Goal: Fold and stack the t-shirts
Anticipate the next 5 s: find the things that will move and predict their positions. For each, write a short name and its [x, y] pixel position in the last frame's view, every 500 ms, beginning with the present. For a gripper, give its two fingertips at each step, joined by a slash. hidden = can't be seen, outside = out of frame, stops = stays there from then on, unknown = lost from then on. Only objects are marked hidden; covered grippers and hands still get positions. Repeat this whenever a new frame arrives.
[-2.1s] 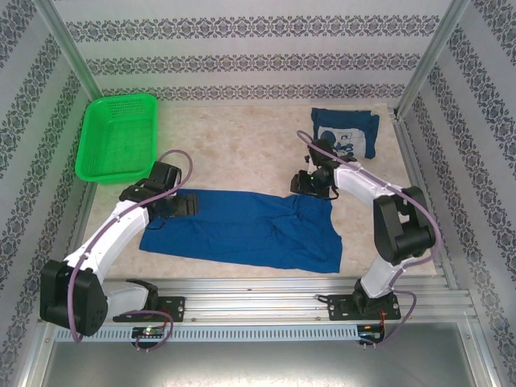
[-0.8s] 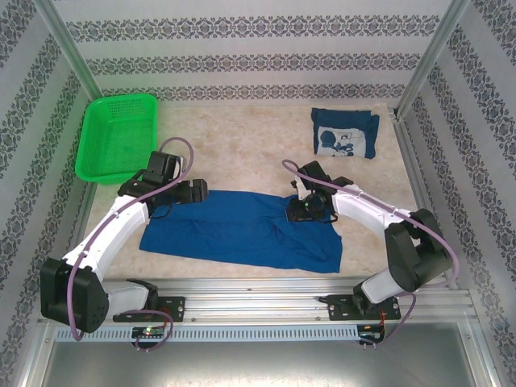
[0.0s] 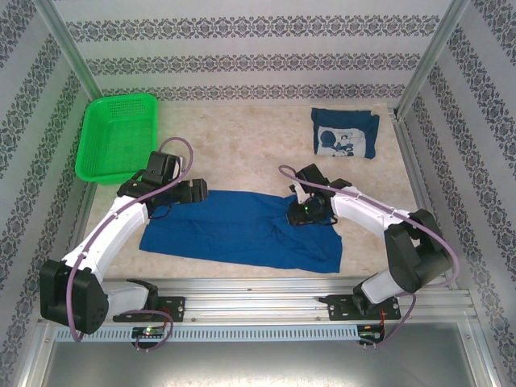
blue t-shirt with white lettering: [245, 229] [245, 229] [245, 229] [245, 229] [245, 229] [243, 224] [237, 209] [230, 201] [230, 201] [225, 203] [218, 194]
robot's left gripper: [177, 192]/[202, 190] [176, 194]/[201, 192] [175, 196]/[201, 194] [175, 201]/[201, 199] [186, 194]/[207, 194] [186, 205]/[203, 205] [175, 205]/[192, 203] [171, 189]/[193, 185] [173, 204]/[191, 202] [164, 221]/[182, 218] [168, 232]/[187, 227]
robot's right gripper: [292, 220]/[298, 220] [295, 220]/[296, 220] [282, 234]/[282, 234] [266, 248]/[271, 247] [293, 211]/[301, 213] [313, 214]/[319, 216] [302, 176]/[310, 179] [276, 134]/[292, 137] [271, 183]/[284, 188] [274, 172]/[286, 177] [242, 136]/[253, 144]

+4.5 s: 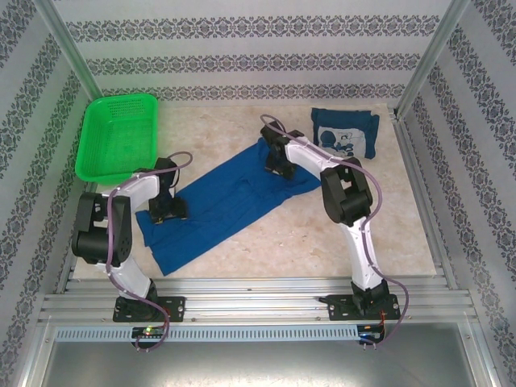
blue t-shirt with white lettering: [225, 203] [218, 194] [212, 186] [213, 186] [218, 185] [223, 183] [226, 182] [229, 180] stops
robot's left gripper: [164, 221]/[182, 218] [168, 232]/[188, 227] [179, 206]/[198, 197] [164, 227]/[180, 220] [169, 239]/[184, 231] [192, 244]/[207, 233] [192, 239]/[210, 227] [187, 254]/[204, 242] [195, 248]/[207, 238] [199, 247]/[204, 243] [200, 249]/[203, 247]
robot's right gripper: [274, 171]/[286, 176] [242, 135]/[252, 143] [242, 129]/[256, 137] [224, 198]/[235, 202] [227, 192]/[238, 196] [246, 176]/[257, 179] [248, 161]/[263, 164] [256, 207]/[273, 212] [253, 231]/[268, 238] [255, 242]/[270, 249] [261, 247]/[269, 251]

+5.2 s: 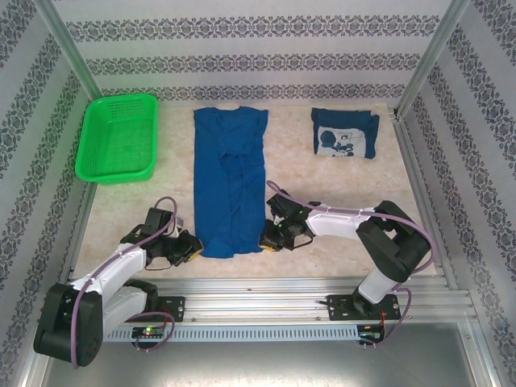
blue t-shirt with white lettering: [231, 181] [230, 186] [228, 188] [228, 166] [229, 164] stops
robot's left gripper: [200, 251]/[202, 249] [199, 255]/[201, 253] [195, 252]/[197, 250] [195, 212]/[197, 209] [194, 184]/[195, 182] [195, 171]/[197, 169] [198, 164]/[200, 163] [196, 160]/[206, 149] [187, 141]/[200, 128] [191, 215]/[202, 204] [192, 212]/[201, 201]
robot's right gripper: [261, 246]/[263, 247] [265, 247]/[265, 247] [266, 249]/[267, 250] [254, 192]/[255, 192] [252, 165]/[253, 165] [257, 155]/[257, 155] [258, 152]/[258, 153] [254, 142]/[259, 147] [262, 127]/[274, 135] [259, 195]/[271, 202] [256, 196]/[267, 203]

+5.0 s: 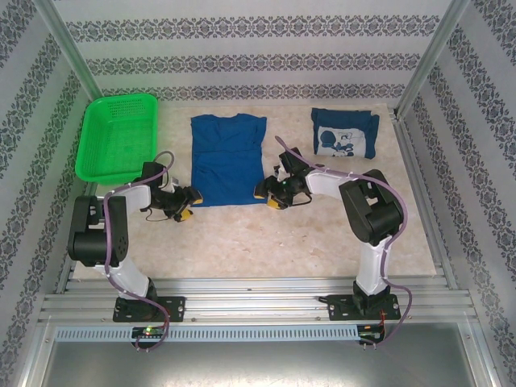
blue t-shirt with white lettering: [229, 160] [229, 160] [224, 167] [219, 173] [216, 180] [213, 183] [213, 179] [213, 177] stops
robot's left gripper: [192, 212]/[201, 201] [194, 208]/[201, 198] [196, 200]/[197, 199] [188, 216]/[188, 215] [182, 222]/[182, 222] [178, 204]/[178, 204] [173, 183]/[174, 183] [176, 168]/[177, 168] [180, 161]/[180, 161] [168, 131]/[181, 111] [186, 168]/[199, 153]
robot's right gripper: [256, 196]/[267, 203] [255, 196]/[266, 203] [255, 199]/[255, 199] [258, 205]/[258, 206] [255, 218]/[255, 219] [242, 183]/[242, 184] [241, 161]/[242, 162] [245, 155]/[245, 155] [242, 147]/[245, 149] [245, 111]/[253, 119] [247, 153]/[263, 164]

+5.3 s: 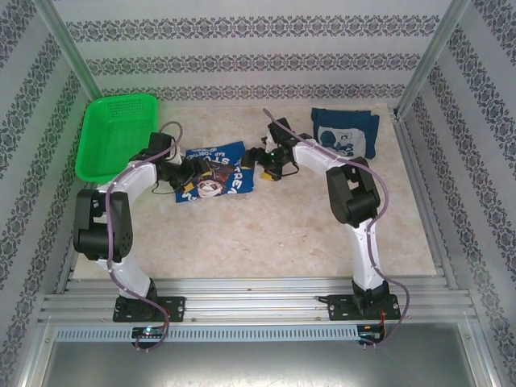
blue t-shirt with white lettering: [214, 173] [214, 173] [214, 173] [214, 173] [233, 165] [272, 150] [317, 133] [335, 132] [350, 134] stops
robot's left gripper: [195, 184]/[209, 172] [195, 196]/[208, 186] [194, 190]/[209, 178] [184, 143]/[201, 133] [180, 161]/[199, 152] [180, 169]/[199, 160] [178, 173]/[199, 163] [172, 171]/[194, 162] [165, 173]/[189, 164] [162, 175]/[187, 166] [161, 174]/[187, 165]
robot's right gripper: [243, 167]/[261, 176] [232, 169]/[252, 173] [237, 175]/[259, 176] [243, 173]/[250, 174] [256, 163]/[256, 163] [305, 129]/[306, 129] [337, 120]/[338, 121] [367, 127]/[368, 127] [383, 134]/[383, 134] [379, 139]/[393, 149] [360, 138]/[388, 147]

